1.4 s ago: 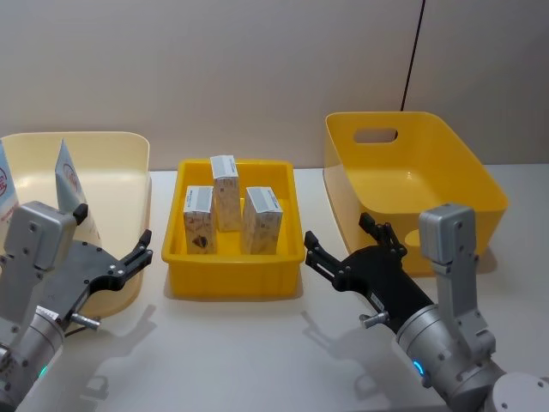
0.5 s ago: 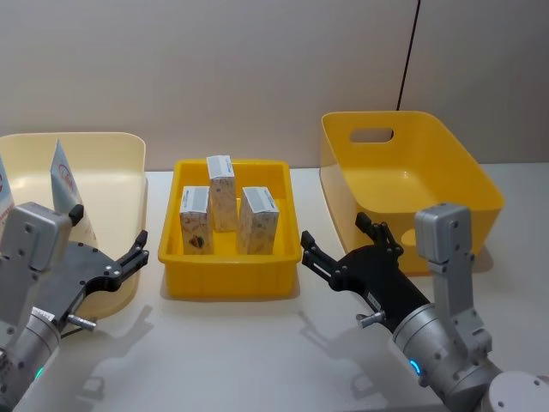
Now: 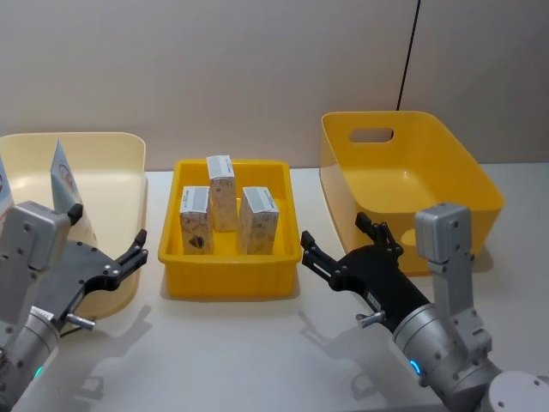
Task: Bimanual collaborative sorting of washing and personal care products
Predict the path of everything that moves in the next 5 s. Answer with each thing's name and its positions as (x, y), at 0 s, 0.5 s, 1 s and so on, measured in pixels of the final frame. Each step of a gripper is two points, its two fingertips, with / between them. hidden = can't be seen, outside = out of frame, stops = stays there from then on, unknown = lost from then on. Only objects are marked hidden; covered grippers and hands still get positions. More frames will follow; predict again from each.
blue and white cleanser tube: (74, 212) (74, 212) (74, 212) (74, 212) (74, 212) (75, 212) (79, 211) (82, 209) (85, 206) (82, 191) (70, 139)
left gripper: (78, 207)/(142, 233) (63, 200)/(126, 219) (47, 193)/(111, 206) (35, 187)/(98, 195) (38, 189)/(99, 197) (49, 191)/(107, 199) (58, 192)/(112, 198) (65, 193)/(105, 196) (69, 193)/(98, 194) (63, 179)/(93, 180) (52, 129)/(84, 131)

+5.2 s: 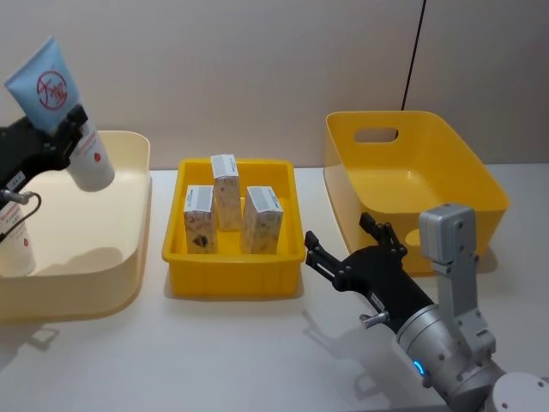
blue and white cleanser tube: (65, 118) (114, 137) (162, 155) (206, 176) (225, 194) (232, 201) (234, 202) (236, 202) (237, 202) (238, 202) (241, 203)
left gripper: (47, 109)/(80, 112) (100, 126)/(130, 132) (152, 144)/(180, 153) (200, 163)/(225, 175) (219, 181)/(244, 194) (225, 187)/(251, 201) (227, 188)/(253, 203) (229, 189)/(254, 203) stops
right gripper: (311, 235)/(365, 217) (309, 235)/(364, 217) (307, 235)/(362, 217) (306, 235)/(361, 216) (308, 243)/(362, 221) (308, 262)/(356, 232) (290, 271)/(334, 233) (262, 269)/(304, 228) (231, 265)/(274, 224) (201, 260)/(244, 221) (197, 255)/(230, 224)

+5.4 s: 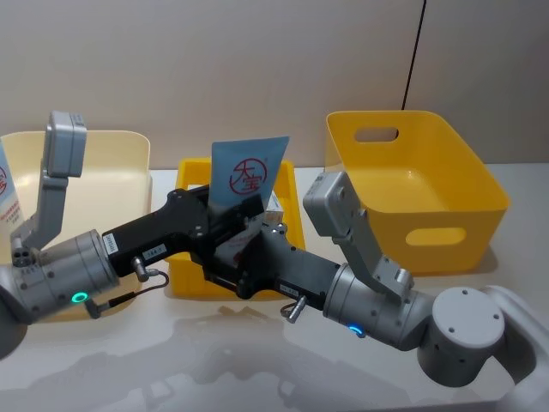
blue and white cleanser tube: (242, 205) (252, 197) (286, 185) (335, 156) (387, 118) (428, 98) (449, 107) (446, 127) (436, 167) (426, 179) (415, 190)
left gripper: (231, 188)/(259, 204) (232, 182)/(267, 213) stops
right gripper: (196, 254)/(230, 225) (212, 249)/(245, 218) (245, 231)/(281, 204) (287, 182)/(333, 168) (339, 138)/(386, 129) (385, 115)/(430, 112) (415, 126)/(457, 125) (417, 150)/(468, 147) (407, 155)/(467, 146) (403, 147)/(463, 138) (400, 140)/(460, 131)

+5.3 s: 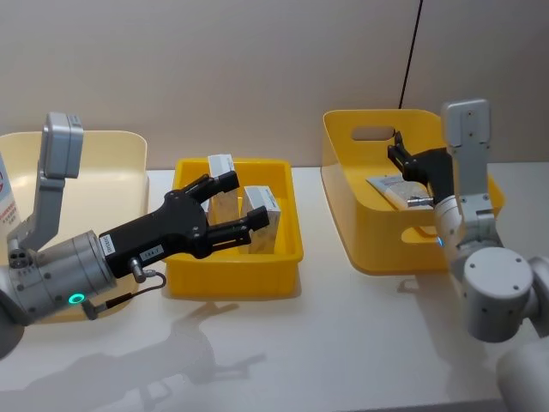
left gripper: (235, 179)/(266, 216) (237, 180)/(268, 217) (227, 187)/(262, 223) (201, 199)/(243, 232) (170, 206)/(217, 236) (132, 208)/(187, 236) (94, 209)/(156, 235) (79, 208)/(143, 233) stops
right gripper: (398, 135)/(458, 126) (391, 132)/(452, 122) (373, 151)/(432, 138) (333, 204)/(390, 187) (313, 231)/(368, 213) (307, 236)/(362, 217) (302, 236)/(357, 217) (286, 227)/(341, 208) (266, 220)/(323, 202) (251, 215)/(307, 201) (238, 212)/(295, 202)

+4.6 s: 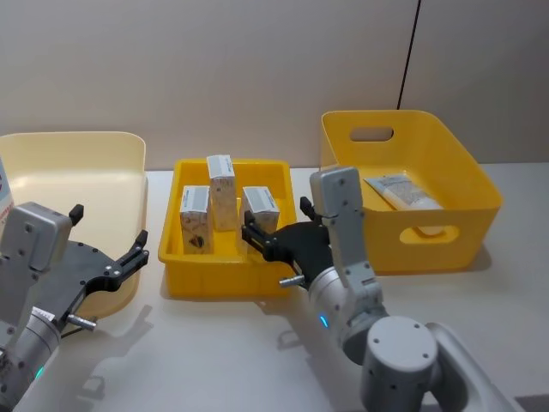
small patterned white carton: (259, 221) (259, 221) (259, 221) (259, 213) (264, 195) (283, 157) (338, 95) (404, 91) (449, 114) (449, 149) hidden
right gripper: (248, 215)/(305, 201) (235, 211)/(293, 202) (230, 206)/(284, 199) (238, 196)/(275, 190) (245, 174)/(280, 170) (265, 135)/(298, 130) (320, 72)/(354, 68) (389, 67)/(424, 65) (436, 90)/(470, 89) (431, 129)/(470, 129) (414, 144)/(470, 142)

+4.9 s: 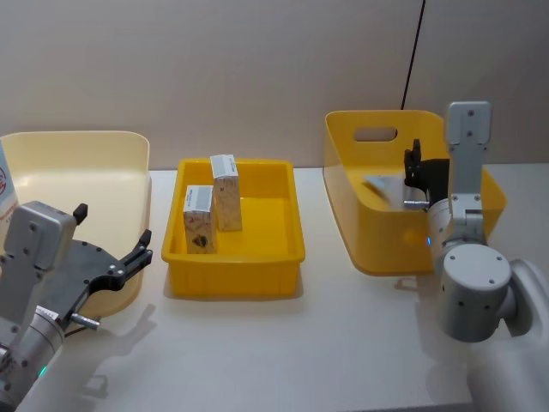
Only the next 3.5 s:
right gripper: (417, 142)/(472, 142) (401, 148)/(464, 144) (387, 136)/(450, 131) (374, 124)/(435, 118) (362, 124)/(423, 117) (345, 155)/(405, 145) (320, 206)/(377, 190) (307, 233)/(363, 215)

